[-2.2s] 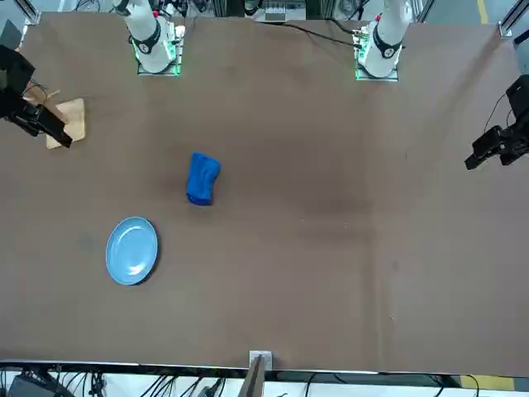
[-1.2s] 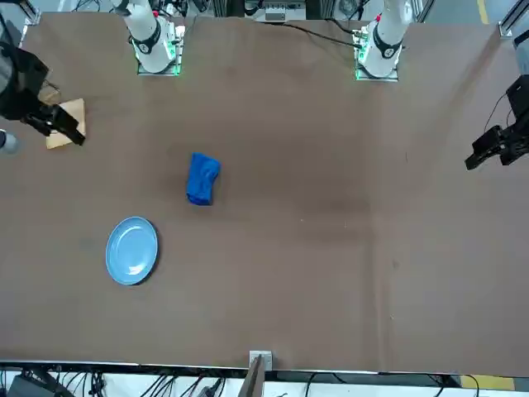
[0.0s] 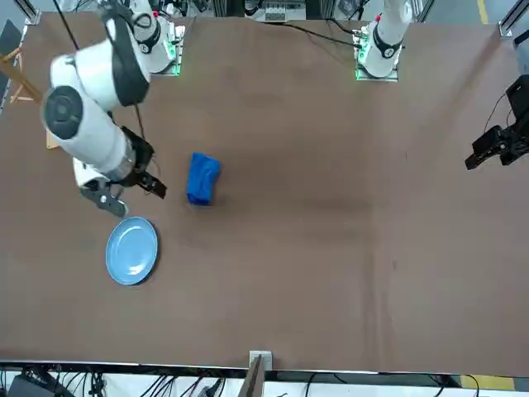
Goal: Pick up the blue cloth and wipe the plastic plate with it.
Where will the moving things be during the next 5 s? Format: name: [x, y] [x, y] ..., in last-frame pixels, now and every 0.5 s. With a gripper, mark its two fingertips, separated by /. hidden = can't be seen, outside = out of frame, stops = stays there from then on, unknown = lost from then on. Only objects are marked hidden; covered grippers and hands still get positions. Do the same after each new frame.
blue cloth: [203, 178] [203, 178] [203, 178] [203, 178] [203, 178] [203, 178] [202, 180] [201, 182] [200, 184] [196, 191] [192, 190]
left gripper: [163, 198]/[165, 190] [194, 198]/[198, 189] [212, 192]/[217, 182] [213, 191]/[219, 179] [213, 191]/[218, 179] [211, 188]/[215, 181] [209, 188]/[212, 183] [207, 188]/[210, 184] [205, 189]/[207, 184] [200, 197]/[202, 192] [195, 196]/[197, 191]

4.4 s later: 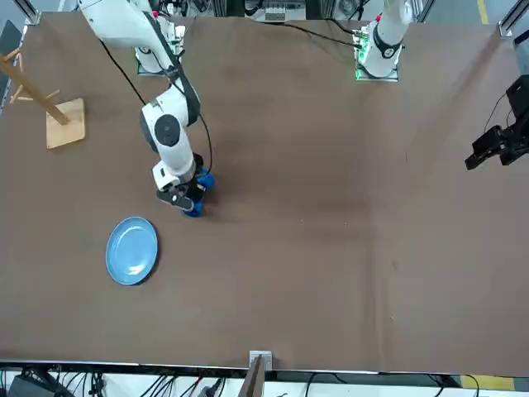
blue cloth: [197, 191] [193, 192] [189, 186] [166, 196] [142, 207] [123, 216] [120, 231] [115, 237] [117, 240] [120, 242] [124, 242]
left gripper: [201, 197]/[203, 192] [196, 197]/[198, 192] [191, 194]/[193, 189] [167, 204]/[168, 199] [142, 214]/[144, 209] [123, 224]/[124, 219] [119, 239]/[120, 234] [114, 245]/[115, 240] [119, 247]/[120, 242] [123, 249]/[124, 244] [128, 249]/[129, 244]

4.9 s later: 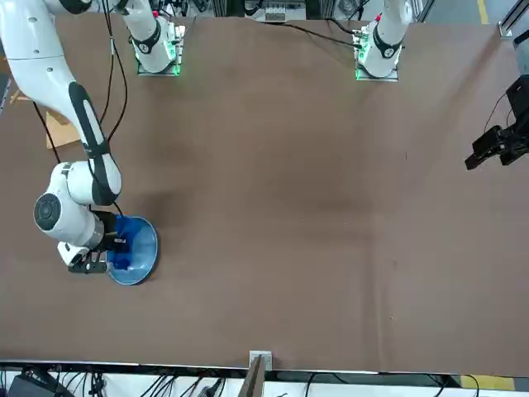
blue cloth: [122, 241] [130, 244] [138, 246] [145, 248] [137, 255] [124, 255] [123, 251] [131, 241] [140, 238] [144, 244] [137, 257]
left gripper: [126, 249]/[127, 244] [134, 251]/[135, 246] [142, 252]/[143, 247] [150, 254]/[150, 249] [141, 261]/[142, 256] [128, 262]/[129, 257] [127, 257]/[128, 252] [135, 247]/[136, 242] [145, 243]/[146, 238] [149, 251]/[150, 246] [140, 262]/[141, 257]

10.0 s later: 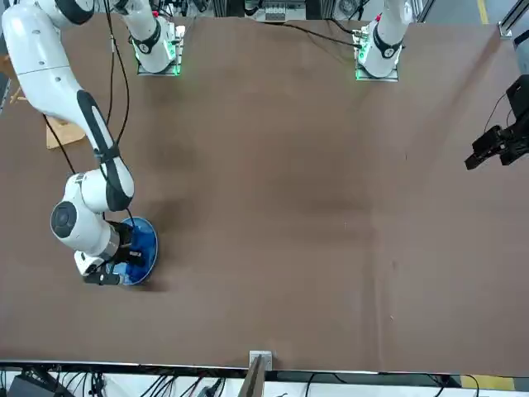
blue cloth: [140, 255] [130, 254] [124, 251] [133, 245] [138, 246] [125, 252] [120, 241] [136, 229] [165, 214] [195, 195] [200, 175]
left gripper: [142, 261]/[143, 256] [133, 261]/[134, 256] [128, 259]/[129, 254] [137, 252]/[138, 247] [141, 253]/[142, 248] [128, 260]/[129, 255] [122, 250]/[123, 245] [137, 238]/[138, 233] [165, 222]/[166, 217] [198, 203]/[199, 198] [206, 183]/[207, 178]

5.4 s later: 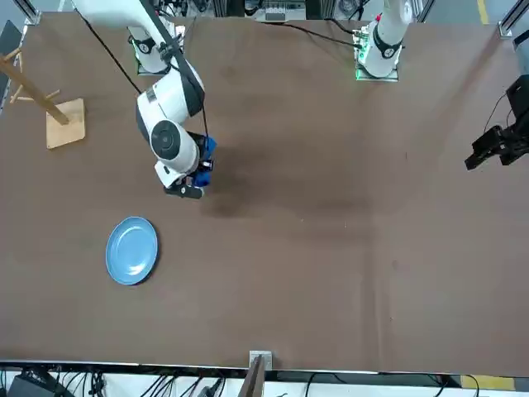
blue cloth: [203, 160] [205, 168] [206, 178] stops
left gripper: [212, 169]/[212, 164] [211, 172]/[213, 166] [207, 183]/[210, 175] [185, 197]/[188, 188] [149, 211]/[152, 200] [112, 225]/[117, 212] [92, 199]/[96, 188] [71, 173]/[75, 164] [61, 158]/[65, 151] [65, 153]/[68, 146] [68, 150]/[71, 143]

